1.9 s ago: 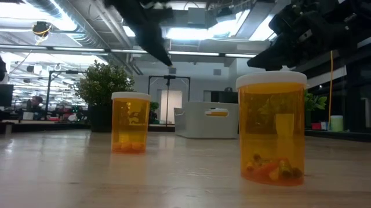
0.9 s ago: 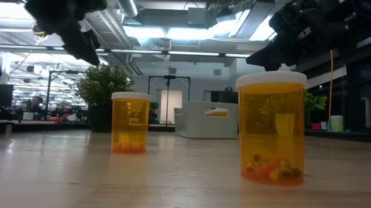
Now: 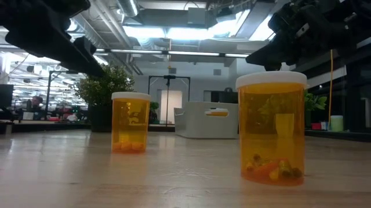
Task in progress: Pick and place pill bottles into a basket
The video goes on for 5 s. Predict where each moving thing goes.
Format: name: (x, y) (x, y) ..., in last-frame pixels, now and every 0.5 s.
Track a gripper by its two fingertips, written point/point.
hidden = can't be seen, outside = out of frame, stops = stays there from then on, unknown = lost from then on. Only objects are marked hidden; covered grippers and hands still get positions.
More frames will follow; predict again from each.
robot's left gripper: (103, 75)/(87, 66) (103, 79)/(86, 73) (106, 79)/(84, 71) (112, 89)/(90, 84) (119, 106)/(98, 99) (128, 110)/(111, 100) (135, 118)/(114, 114) (141, 112)/(121, 109) (142, 112)/(124, 110) (139, 112)/(122, 110) (139, 112)/(122, 110)

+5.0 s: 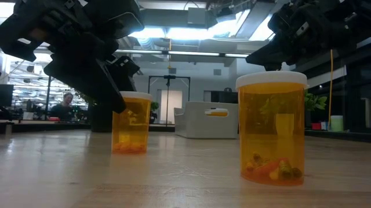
orange pill bottle: (131, 122) (130, 96) (148, 49) (162, 59) (174, 69) (194, 88) (196, 106) hidden hidden hidden hidden
robot's left gripper: (139, 112)/(122, 110) (138, 90)/(120, 84) (151, 46)/(143, 38) (162, 57)/(163, 55) (173, 66)/(175, 64) (192, 81)/(195, 82) (195, 99)/(198, 100) (195, 107)/(198, 109) (192, 111)/(195, 113) stops

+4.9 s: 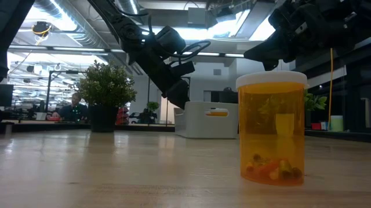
robot's left gripper: (191, 111)/(194, 113) (191, 111)/(194, 113) (192, 112)/(195, 115) (193, 111)/(197, 114) (194, 94)/(197, 97) (167, 60)/(166, 58) (137, 61)/(133, 57) (125, 60)/(124, 60) (114, 22)/(114, 22) (101, 9)/(101, 9) (97, 10)/(96, 9)
robot's right gripper: (244, 55)/(243, 56) (244, 55)/(243, 56) (244, 55)/(243, 56) (244, 55)/(244, 56) (244, 56)/(244, 56) (244, 57)/(244, 57) (245, 59)/(244, 59) (248, 63)/(248, 63) (280, 49)/(280, 49) (341, 21)/(341, 21) outside

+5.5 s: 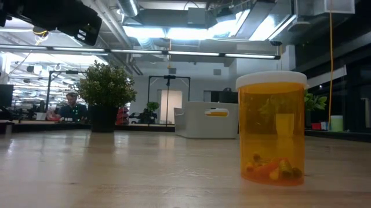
orange pill bottle: (272, 128) (272, 128) (272, 128) (272, 128) (272, 128) (272, 128) (271, 128) (270, 128) (270, 79) (239, 30) (206, 29)
robot's left gripper: (94, 15)/(94, 15) (95, 17)/(94, 17) (95, 18)/(95, 18) (93, 24)/(93, 24) (92, 27)/(92, 27) (92, 27)/(92, 27) (92, 27)/(92, 27) (92, 27)/(92, 27) (92, 27)/(92, 27) (98, 30)/(96, 29) (118, 33)/(101, 23)
robot's right gripper: outside outside/(370, 151) (366, 144)/(315, 144) (343, 180)/(298, 167) (285, 199)/(259, 171) (275, 194)/(255, 171) (273, 191)/(254, 171) (271, 188)/(255, 171) (276, 142)/(256, 141) (230, 62)/(223, 78) (195, 26)/(197, 42)

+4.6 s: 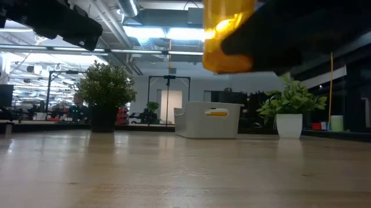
orange pill bottle: (228, 24) (201, 30) (182, 32) (176, 33) (174, 35) stops
robot's left gripper: (100, 32)/(95, 29) (120, 34)/(103, 24) (125, 44)/(113, 29) (148, 43)/(141, 32) (158, 39)/(153, 25) (171, 39)/(167, 24) (172, 35)/(169, 20) (177, 40)/(174, 24) (180, 39)/(176, 24) (181, 37)/(177, 23) (181, 35)/(178, 24)
robot's right gripper: (222, 55)/(217, 72) (191, 26)/(192, 43) (173, 56)/(176, 65) (172, 49)/(173, 56) stops

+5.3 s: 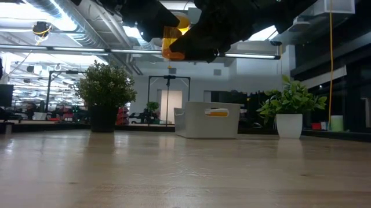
orange pill bottle: (176, 36) (169, 23) (176, 33) (184, 44) (192, 63) (199, 88) (200, 96) (202, 109) (203, 113) (203, 113) hidden
robot's left gripper: (180, 36)/(177, 25) (175, 23)/(169, 12) (174, 24)/(171, 16) (185, 39)/(184, 33) (197, 59)/(198, 55) (201, 83)/(204, 81) (201, 90)/(204, 88) (201, 105)/(203, 105) (200, 108)/(203, 108) (200, 107)/(203, 107) (198, 111)/(200, 111)
robot's right gripper: (171, 49)/(170, 57) (187, 36)/(187, 49) (210, 64)/(210, 65) (235, 57)/(235, 57) (239, 58)/(239, 58) (240, 57)/(239, 57) (240, 58)/(240, 58) (239, 61)/(239, 62) stops

